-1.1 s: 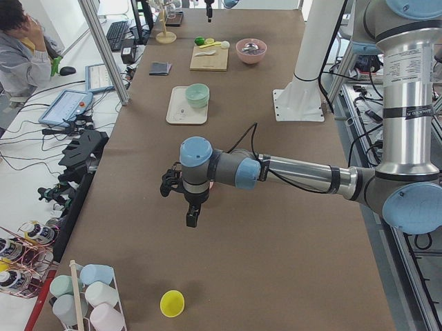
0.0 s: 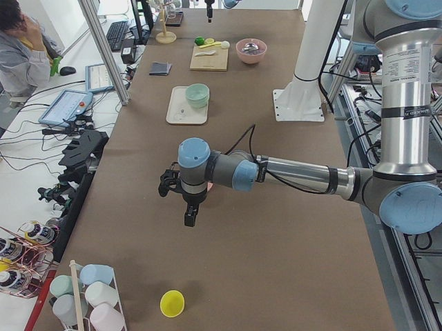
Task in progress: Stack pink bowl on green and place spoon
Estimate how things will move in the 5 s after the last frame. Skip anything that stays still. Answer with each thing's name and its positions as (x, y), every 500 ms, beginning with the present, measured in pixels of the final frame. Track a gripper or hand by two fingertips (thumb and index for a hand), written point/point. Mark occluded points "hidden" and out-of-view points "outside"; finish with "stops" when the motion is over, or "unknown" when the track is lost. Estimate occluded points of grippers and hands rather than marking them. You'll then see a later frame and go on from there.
small pink bowl: (201, 185) (201, 185) (201, 185) (201, 185) (201, 185) (201, 185) (201, 185) hidden hidden (194, 101) (197, 94)
left gripper: (189, 226)/(191, 223) (190, 223)/(191, 220) (189, 216)/(192, 214) (188, 209)/(192, 207) (188, 203)/(193, 201) (187, 200)/(192, 198) (186, 194)/(192, 192) (185, 178)/(191, 175) (184, 148)/(189, 145) (183, 115)/(188, 113) (189, 103)/(194, 101)
right gripper: (209, 23)/(209, 21) (209, 23)/(209, 21) (207, 28)/(207, 26) (204, 34)/(204, 32) (202, 39)/(202, 37) (203, 40)/(203, 38) (203, 42)/(203, 40) (203, 48)/(203, 45) (205, 52)/(205, 50) (208, 56)/(208, 53) (203, 54)/(203, 52)
person's hand: (21, 28)/(23, 16) (20, 28)/(22, 16) (19, 28)/(19, 17) (18, 27)/(16, 18) stops

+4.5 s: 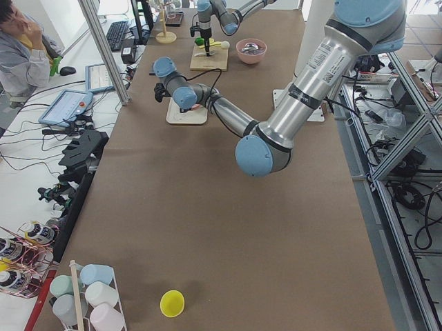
small pink bowl: (194, 101) (197, 93) stops
white spoon: (206, 53) (202, 52) (198, 55) (197, 65) (195, 75) (194, 80) (193, 84) (191, 88) stops
left gripper: (183, 112)/(188, 110) (190, 102)/(194, 100) (193, 98)/(197, 97) (190, 106)/(194, 105) (187, 115)/(192, 113) (185, 124)/(190, 122) (183, 134)/(188, 132) (181, 143)/(187, 141) (175, 169)/(181, 167) (168, 197)/(174, 196) (161, 225)/(167, 225)
right gripper: (208, 56)/(208, 54) (203, 53)/(203, 52) (199, 55)/(199, 54) (196, 65)/(198, 64) (194, 75)/(196, 73) (192, 64)/(196, 62) (191, 51)/(195, 48) (190, 37)/(194, 34) (191, 30)/(194, 28) (191, 25)/(194, 23) (192, 19)/(193, 18)

